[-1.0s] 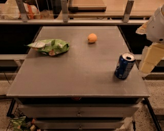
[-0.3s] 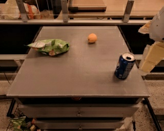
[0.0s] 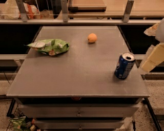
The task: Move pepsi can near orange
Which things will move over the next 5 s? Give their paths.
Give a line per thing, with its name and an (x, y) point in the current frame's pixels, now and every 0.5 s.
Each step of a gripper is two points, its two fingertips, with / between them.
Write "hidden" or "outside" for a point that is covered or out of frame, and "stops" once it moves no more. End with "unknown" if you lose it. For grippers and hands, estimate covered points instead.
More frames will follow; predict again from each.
blue pepsi can: (125, 66) (125, 66) (125, 66) (125, 66) (125, 66) (125, 64) (126, 57) (128, 49) (126, 40) (116, 32) (108, 31)
robot gripper: (141, 72)/(145, 32) (135, 73)/(143, 40) (129, 76)/(141, 46) (125, 79)/(138, 50) (122, 76)/(136, 51) (120, 70)/(132, 52) (122, 60)/(132, 48) (123, 51)/(133, 41) (121, 42)/(130, 34) (112, 34)/(121, 26) (104, 32)/(112, 25)

